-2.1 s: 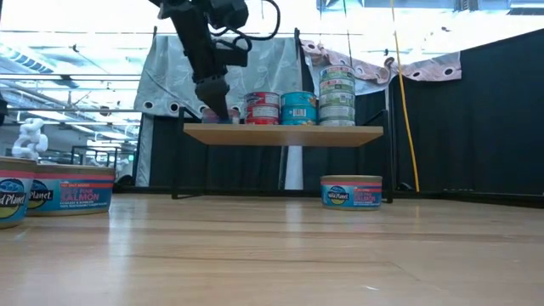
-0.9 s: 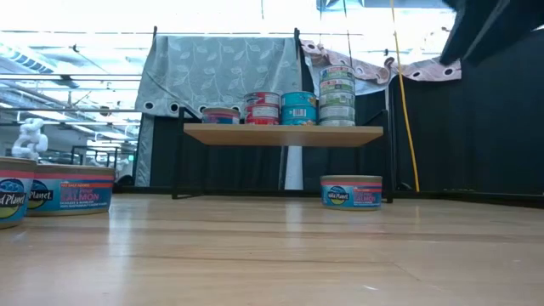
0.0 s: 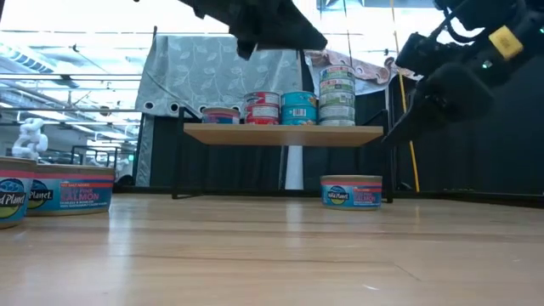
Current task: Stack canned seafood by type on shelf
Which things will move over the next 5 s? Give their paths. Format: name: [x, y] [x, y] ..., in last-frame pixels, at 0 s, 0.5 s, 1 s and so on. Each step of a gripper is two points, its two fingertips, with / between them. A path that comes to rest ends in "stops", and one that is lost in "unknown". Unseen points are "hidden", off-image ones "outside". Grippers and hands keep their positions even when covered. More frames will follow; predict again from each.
blue and pink salmon can: [351, 192] [351, 192] [351, 192] [353, 192] [372, 181] [375, 178] [373, 177] [375, 178] [373, 179] [368, 180] [327, 136]
robot's left gripper: [326, 41]/[327, 40] [327, 91]/[329, 90] [323, 109]/[325, 108] [317, 118]/[319, 117] [318, 116]/[320, 115] [317, 108]/[335, 97] [335, 119]/[388, 105] [335, 148]/[394, 140] [342, 169]/[391, 160] [360, 178]/[386, 177] [366, 128]/[390, 126]
robot's right gripper: [384, 145]/[384, 145] [380, 166]/[380, 166] [375, 175]/[375, 175] [380, 180]/[380, 180] [404, 198]/[404, 198] [415, 193]/[415, 193] [426, 177]/[426, 177] [429, 177]/[429, 177] [429, 177]/[429, 177] [429, 177]/[429, 177] [437, 183]/[437, 183]

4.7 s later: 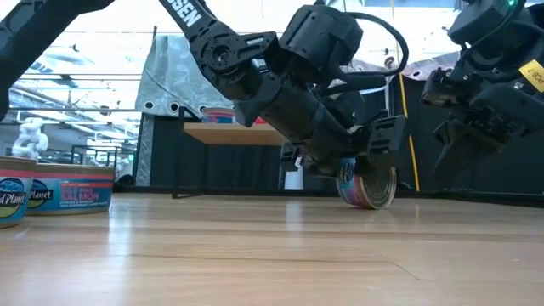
blue and pink salmon can: [366, 180] [300, 107] [235, 34] [218, 43] [223, 83] [223, 92] [221, 94] [220, 97] stops
robot's left gripper: [361, 177]/[384, 177] [327, 51]/[345, 43] outside [221, 47]/[226, 31] [225, 95]/[232, 80] [220, 103]/[229, 90] [219, 106]/[230, 90] [212, 104]/[228, 85] [213, 101]/[229, 85] [186, 29]/[192, 13] [140, 14]/[137, 8]
robot's right gripper: [432, 180]/[432, 180] [437, 183]/[437, 183] [437, 180]/[437, 180] [438, 180]/[438, 180] [440, 182]/[440, 182] [443, 183]/[443, 183] [445, 184]/[445, 184] [445, 184]/[445, 184] [445, 184]/[445, 184] [444, 178]/[444, 178] [387, 73]/[387, 73]

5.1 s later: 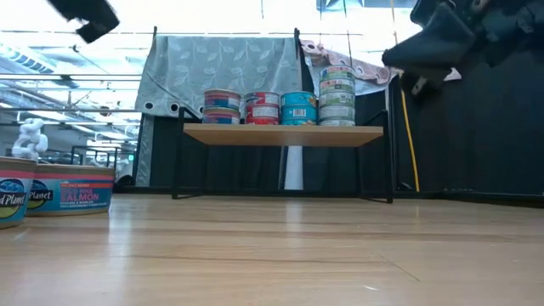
blue and pink salmon can: [65, 190] [65, 190] [65, 190] [67, 190] [67, 191] [66, 191] [76, 191] [99, 191] [117, 191] [133, 180] [151, 168]
robot's left gripper: [119, 24]/[119, 23] [58, 127]/[58, 127] [33, 153]/[33, 153] [25, 160]/[25, 160] outside outside [55, 166]/[55, 166] [84, 158]/[84, 158] [64, 189]/[64, 189] [91, 187]/[91, 187] [129, 129]/[129, 129]
robot's right gripper: [383, 61]/[383, 61] [373, 49]/[373, 49] [357, 70]/[357, 70] [353, 71]/[353, 71] [356, 79]/[356, 79] [356, 81]/[356, 81] [282, 74]/[282, 74] [190, 158]/[190, 158] [171, 189]/[171, 189] [174, 193]/[174, 193] [181, 202]/[181, 202]

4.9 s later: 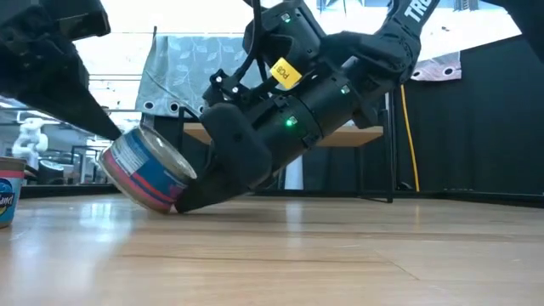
blue and pink salmon can: [148, 169] [161, 165] [183, 168] [208, 171] [212, 172] [207, 173] [208, 149] [224, 77] hidden [227, 19] [226, 53]
robot's left gripper: [119, 138]/[119, 138] [147, 126]/[147, 126] [168, 129]/[168, 129] [180, 98]/[180, 98] [192, 106]/[190, 97] [209, 142]/[204, 133] [207, 171]/[200, 170] [228, 92]/[226, 82] outside [210, 1]/outside [217, 67]/[225, 54]
robot's right gripper: [180, 202]/[180, 202] [188, 210]/[188, 210] [232, 225]/[232, 225] [296, 217]/[296, 217] [376, 173]/[376, 173] [386, 117]/[386, 117] [385, 116]/[385, 116] [384, 116]/[384, 116] [387, 116]/[387, 116] stops

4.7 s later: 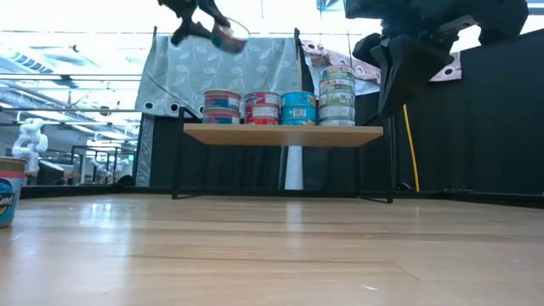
blue and pink salmon can: [230, 36] [223, 69] [218, 76] [220, 77] [222, 77] [224, 77] [224, 79] stops
robot's left gripper: [221, 37]/[228, 24] [214, 73]/[222, 61] [214, 79]/[222, 66] [220, 87]/[229, 73] [222, 86]/[231, 73] [225, 81]/[232, 68] [228, 83]/[234, 69] [227, 90]/[235, 74] [221, 96]/[233, 80] [210, 30]/[218, 12] outside
robot's right gripper: [386, 116]/[386, 116] [386, 113]/[386, 113] [384, 112]/[384, 112] [384, 112]/[384, 112] [384, 112]/[384, 112] [384, 112]/[384, 112] [383, 111]/[383, 111] [383, 111]/[383, 111] [384, 111]/[384, 111] [374, 106]/[374, 106] [308, 38]/[308, 38]

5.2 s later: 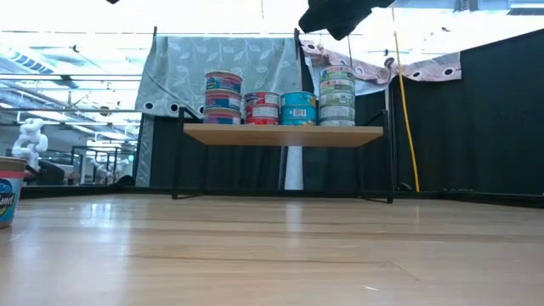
robot's right gripper: [305, 28]/[305, 28] [285, 63]/[285, 63] [279, 93]/[279, 93] [281, 92]/[281, 92] [287, 98]/[287, 98] [290, 101]/[290, 101] [290, 101]/[290, 101] [292, 103]/[292, 103] [292, 103]/[292, 103] [294, 105]/[294, 105] [315, 116]/[315, 116]

